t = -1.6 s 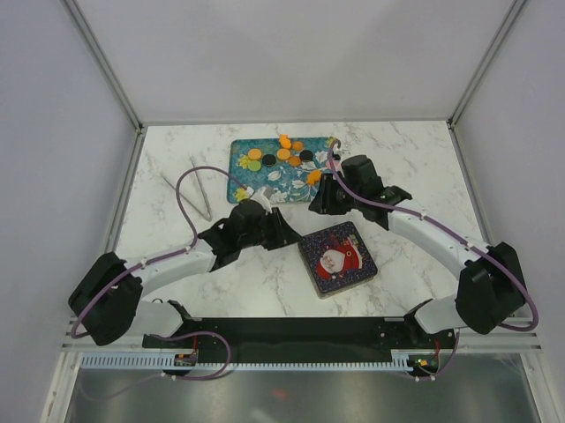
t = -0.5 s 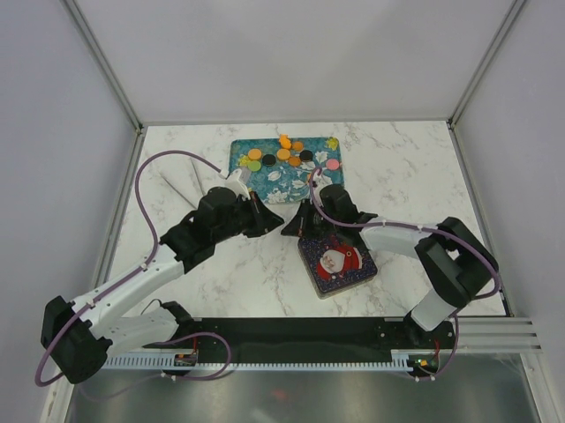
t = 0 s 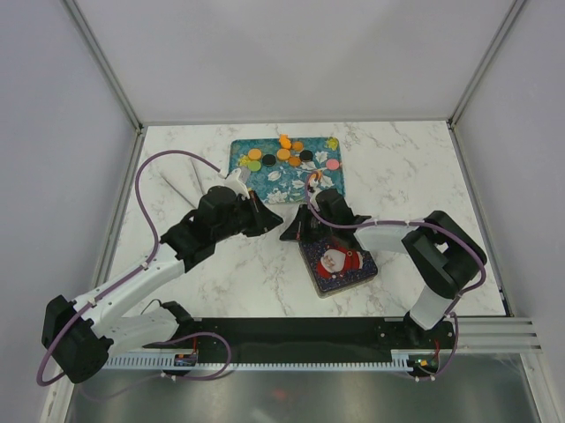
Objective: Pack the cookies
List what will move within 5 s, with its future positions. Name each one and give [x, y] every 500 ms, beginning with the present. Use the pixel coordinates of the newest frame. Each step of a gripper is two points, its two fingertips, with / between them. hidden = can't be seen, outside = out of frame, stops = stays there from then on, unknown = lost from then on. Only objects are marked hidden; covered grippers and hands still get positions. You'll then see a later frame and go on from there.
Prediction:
robot's left gripper: [281, 219]/[281, 219] [280, 218]/[280, 218] [280, 218]/[280, 218] [280, 218]/[280, 218] [280, 232]/[293, 230] [297, 249]/[312, 246] [308, 260]/[321, 258] [310, 262]/[322, 260] [312, 267]/[319, 265] [304, 255]/[308, 253] [298, 253]/[305, 248]
robot's right gripper: [283, 237]/[283, 237] [292, 214]/[292, 214] [284, 236]/[284, 236] [286, 235]/[286, 235] [321, 188]/[331, 191] [346, 224]/[369, 231] [345, 234]/[369, 239] [343, 235]/[365, 239] [342, 234]/[362, 238] [342, 234]/[359, 237] [335, 241]/[355, 240]

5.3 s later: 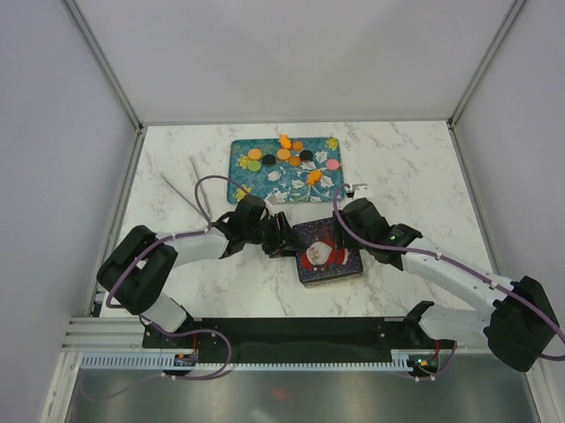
Santa cookie tin: [328, 252] [325, 248] [319, 248] [304, 251] [303, 253] [303, 253] [303, 254] [299, 252] [295, 250] [294, 254] [298, 257]
robot's left gripper: [297, 253]/[306, 247] [294, 250]/[304, 244] [289, 244]/[299, 239] [282, 229]/[297, 223] [273, 218]/[292, 213] [258, 246]/[276, 240] [270, 260]/[286, 254] [270, 245]/[281, 241] [273, 224]/[283, 221] [270, 229]/[279, 225] [270, 237]/[283, 233]
robot's right gripper: [333, 238]/[354, 236] [329, 235]/[350, 232] [325, 240]/[348, 239] [313, 267]/[333, 264] [315, 263]/[336, 260] [319, 237]/[343, 235] [318, 241]/[332, 240] [322, 253]/[332, 252] [309, 271]/[321, 269] [304, 271]/[318, 269] [311, 245]/[329, 245]

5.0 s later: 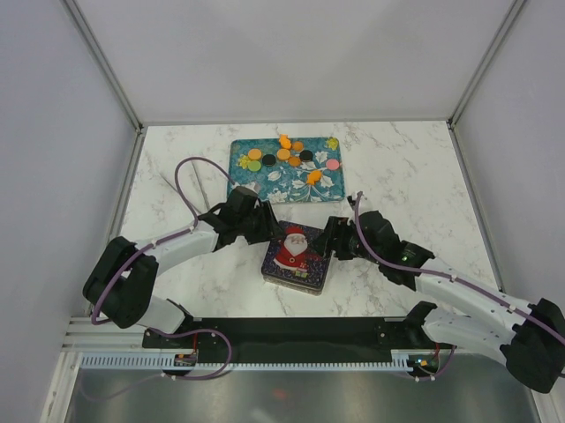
Santa cookie tin: [298, 257] [300, 258] [302, 260] [303, 260] [303, 260] [303, 259] [305, 259] [310, 262] [311, 263] [309, 264] [296, 253]
robot's left gripper: [270, 237]/[283, 233] [272, 240]/[287, 235] [276, 240]/[290, 237] [276, 240]/[288, 238] [277, 241]/[291, 239] [278, 242]/[292, 241] [278, 243]/[295, 242] [282, 246]/[298, 245] [283, 247]/[299, 246] [283, 246]/[299, 245] [270, 235]/[287, 233]
robot's right gripper: [311, 245]/[329, 245] [319, 241]/[339, 243] [319, 249]/[339, 250] [321, 249]/[338, 250] [321, 249]/[338, 250] [322, 247]/[337, 249] [319, 246]/[338, 248] [322, 246]/[347, 247] [325, 262]/[347, 263] [323, 278]/[337, 282] [314, 265]/[322, 267]

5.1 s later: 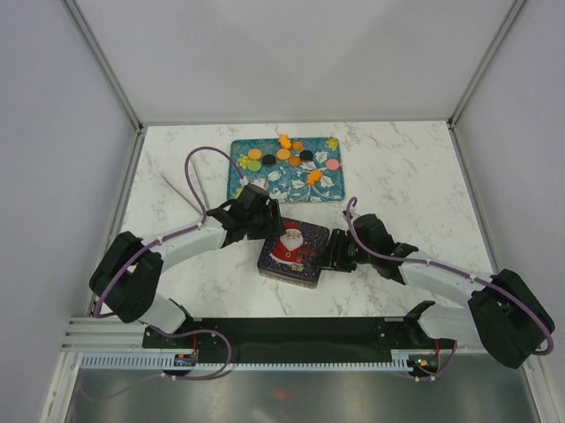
robot's left gripper: [269, 234]/[286, 232] [273, 236]/[289, 234] [274, 237]/[290, 235] [274, 237]/[290, 235] [275, 237]/[291, 235] [275, 237]/[291, 235] [276, 236]/[291, 234] [275, 233]/[293, 230] [266, 205]/[286, 202] [264, 208]/[283, 206] [265, 211]/[284, 208]
robot's right gripper: [314, 264]/[321, 266] [317, 255]/[334, 257] [327, 249]/[329, 249] [313, 264]/[313, 264] [312, 272]/[312, 272] [305, 260]/[305, 260] [305, 274]/[305, 274] [303, 244]/[303, 244] [319, 213]/[321, 212] [310, 217]/[310, 217] [313, 227]/[313, 227]

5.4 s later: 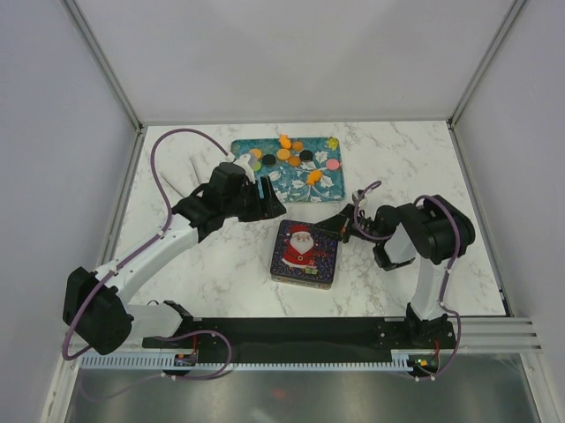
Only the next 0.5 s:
robot's right gripper: [314, 227]/[314, 227] [326, 199]/[328, 199]

